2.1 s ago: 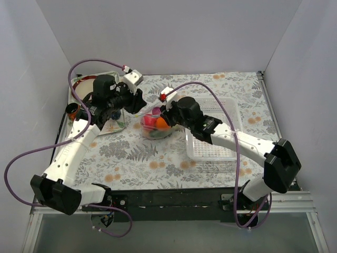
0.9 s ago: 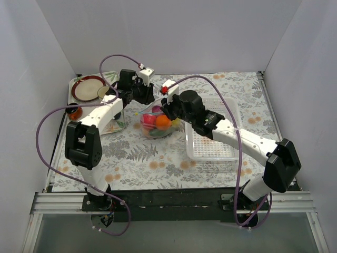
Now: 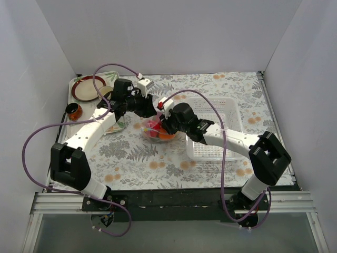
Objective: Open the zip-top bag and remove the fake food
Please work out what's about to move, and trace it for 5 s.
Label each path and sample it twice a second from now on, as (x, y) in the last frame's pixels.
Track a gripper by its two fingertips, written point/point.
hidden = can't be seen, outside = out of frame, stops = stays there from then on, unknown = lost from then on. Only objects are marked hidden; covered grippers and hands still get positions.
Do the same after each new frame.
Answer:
clear zip-top bag: (159, 128) (163, 134) (165, 136) (166, 138) (163, 139) (157, 139) (163, 143) (163, 144) (162, 144) (160, 144) (156, 144)
white plastic basket: (215, 129) (216, 129) (219, 128) (221, 127) stops
fake orange: (166, 133) (168, 146) (168, 148) hidden hidden (175, 140) hidden (212, 126) (204, 122) (207, 120) (207, 120)
fake peach: hidden hidden hidden (184, 131) (180, 133) (172, 133) (176, 140) (171, 147) stops
fake red apple: (153, 128) (155, 136) (158, 139) (160, 142) (157, 144) (151, 145) (158, 150) stops
fake yellow starfruit: hidden hidden hidden hidden (172, 127) (166, 130) (168, 133) stops
fake purple onion: (157, 119) hidden hidden hidden hidden (158, 135) (161, 137) stops
fake peach: (148, 131) (150, 130) (150, 132) (150, 137) (145, 141) (139, 143) (142, 145) stops
fake yellow-green mango: hidden (164, 118) (165, 119) (164, 122) (158, 124) (150, 125) (152, 128) stops
robot's left gripper: (154, 111)/(157, 113) (151, 117)/(155, 119) (154, 123)/(157, 125) (156, 128)/(156, 128) (148, 132)/(148, 133) (140, 132)/(141, 133) (144, 133)/(144, 133) (145, 133)/(145, 134) (143, 140)/(144, 140) (144, 138)/(144, 138) (143, 137)/(144, 137)
robot's right gripper: (162, 126)/(165, 123) (160, 150)/(171, 137) (163, 151)/(174, 138) (167, 154)/(178, 143) (169, 153)/(177, 145) (170, 150)/(177, 140) (204, 119)/(217, 118) (207, 117)/(225, 116) (193, 129)/(194, 129) (181, 143)/(181, 143) (175, 154)/(177, 152)

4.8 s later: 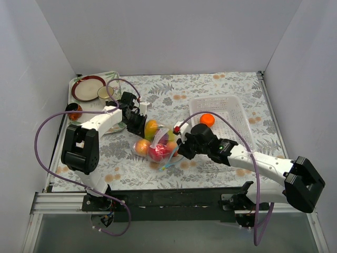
fake peach: (172, 148) (171, 146) hidden hidden (203, 128) (215, 129) (226, 130) (225, 129) stops
fake red apple: (157, 152) (157, 152) (156, 151) (154, 149) (158, 153) (161, 154) (164, 154) (165, 155) (164, 156) (161, 157) (162, 158)
fake yellow starfruit: (168, 135) (167, 135) hidden (167, 135) (168, 138) (169, 139) (170, 141) (171, 141) (172, 141) (172, 143) (173, 145)
robot's left gripper: (144, 137)/(144, 137) (143, 137)/(144, 137) (143, 137)/(144, 137) (141, 134)/(142, 134) (141, 130)/(142, 130) (137, 134)/(144, 136) (142, 138)/(143, 138) (146, 128)/(147, 128) (132, 138)/(147, 143) (143, 141)/(143, 141) (149, 132)/(150, 133)
robot's right gripper: (177, 152)/(178, 151) (172, 158)/(181, 143) (166, 155)/(175, 141) (168, 149)/(175, 138) (200, 128)/(214, 124) (215, 126)/(234, 128) (194, 136)/(200, 133) (185, 147)/(185, 147) (181, 153)/(183, 150) (180, 154)/(182, 152) (178, 157)/(180, 153)

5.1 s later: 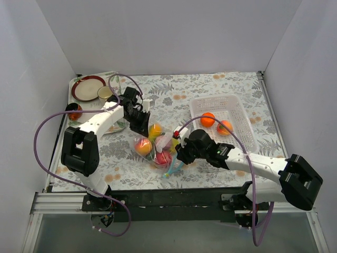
clear zip-top bag: (157, 148) (153, 151) (152, 151) (151, 151) (153, 151) (156, 151) stops
white plastic basket: (224, 126) (224, 126) (224, 126) (224, 126) (225, 126) (247, 115) (252, 112) (250, 112) (248, 114) (238, 122) (220, 129)
fake orange: (207, 120) (207, 120) (207, 120) (207, 120) (208, 119) (227, 115) (232, 112) (231, 113) hidden (231, 109) hidden
fake peach: (224, 128) (224, 128) (224, 128) (225, 128) (225, 128) (243, 121) (258, 112) (257, 111) (257, 113) (246, 121) (231, 134)
fake red apple: (163, 159) (164, 160) (164, 162) (163, 162) (174, 145) hidden (217, 108) hidden (243, 128) (243, 142) (225, 147)
fake yellow starfruit: (173, 145) (172, 148) hidden hidden (167, 150) stops
fake purple onion: (163, 143) (159, 145) stops
fake peach: (143, 147) (138, 155) stops
fake yellow-green mango: (154, 133) (146, 139) stops
robot's left gripper: (148, 136)/(148, 137) (138, 147)/(139, 147) stops
robot's right gripper: (177, 158)/(180, 153) (172, 165)/(176, 158) (161, 167)/(168, 152) (163, 165)/(167, 156) (175, 151)/(183, 140) (207, 129)/(221, 128) (217, 105)/(231, 106) (224, 107)/(242, 111) (231, 119)/(248, 124) (224, 127)/(234, 130) (195, 124)/(206, 125)

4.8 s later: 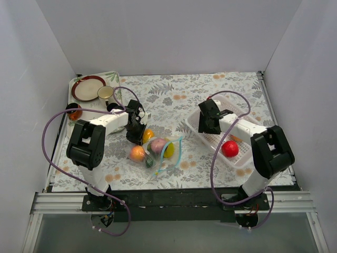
white plastic basket: (226, 131) (209, 123) (210, 120) stops
fake peach: (237, 136) (219, 130) (209, 125) hidden (195, 122) (195, 122) (195, 122) (195, 122) (195, 122) (195, 122) (200, 123)
fake red apple: (230, 149) (216, 143) (208, 142) (206, 143) hidden hidden (207, 142) (207, 142) (207, 142) (206, 142) hidden
fake yellow starfruit: (168, 150) (169, 149) (169, 149) (168, 150) (168, 150) (167, 151) (169, 152) (168, 150) (167, 149) (215, 131) (219, 126)
fake purple onion: (158, 146) (158, 147) (158, 147) (158, 147) (156, 144) (155, 141) (157, 140) (156, 140) (161, 145) (167, 149) (168, 148)
robot's right gripper: (203, 131)/(213, 132) (190, 105)/(202, 106) (189, 103)/(200, 101) (173, 144)/(173, 144) (160, 159)/(166, 146) (157, 153)/(165, 139) (166, 154)/(176, 141) (163, 149)/(169, 142) (170, 145)/(175, 138) (204, 122)/(222, 120) (181, 134)/(188, 128)

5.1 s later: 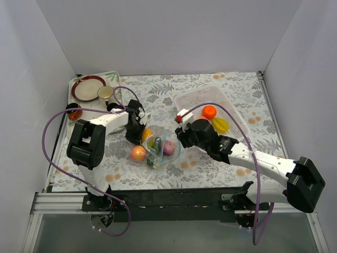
clear zip-top bag: (155, 149) (154, 149) (154, 149) (155, 149) (155, 149) (154, 150) (151, 151) (146, 152) (144, 154) (146, 153) (149, 151)
fake purple onion: (168, 148) (166, 150) hidden (193, 124) hidden (221, 135) stops
fake green cucumber: (154, 152) (154, 152) (154, 152) (154, 152) (154, 152) (153, 153) (148, 156) (144, 159) (144, 161) (150, 163) (161, 155)
fake peach: (138, 153) (138, 153) (138, 153) (138, 153) (138, 153) (137, 153) (135, 153) (132, 153) (130, 153) (134, 153) (134, 153)
robot's right gripper: (177, 137)/(183, 131) (164, 155)/(173, 141) (163, 154)/(170, 143) (191, 125)/(205, 118) (182, 130)/(192, 123) (168, 147)/(169, 145) (153, 154)/(160, 144) (147, 166)/(151, 149) (145, 167)/(145, 154) (151, 166)/(151, 159) (164, 159)/(166, 151)

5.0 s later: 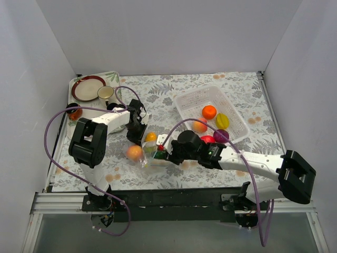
clear zip-top bag: (149, 151) (155, 149) (155, 149) (157, 149) (159, 143) (156, 157) (151, 156) (149, 155) (148, 154) (149, 153) (151, 153)
fake green cucumber: (162, 154) (211, 133) (219, 119) (210, 121) (207, 120) (208, 121) (207, 120) stops
fake peach: (134, 153) (137, 153) (138, 153) (141, 151) (155, 147) (168, 163) (165, 162) (164, 161) (165, 160) (175, 152) (195, 130)
fake yellow-green mango: (151, 142) (150, 139) (150, 139) (154, 137) (166, 137) (166, 150) (165, 148) (163, 147) (161, 146) stops
robot's left gripper: (139, 146)/(139, 146) (139, 146)/(139, 146) (139, 146)/(140, 146) (141, 143)/(142, 143) (148, 128)/(149, 128) (139, 145)/(139, 145) (137, 144)/(137, 145) stops
robot's right gripper: (165, 157)/(167, 149) (197, 124)/(205, 120) (187, 121)/(201, 113) (167, 135)/(168, 135) (169, 138)/(175, 132) (178, 136)/(183, 131) (171, 163)/(177, 149) (163, 169)/(169, 153) (159, 163)/(165, 150) (168, 153)/(175, 140) (205, 117)/(222, 113)

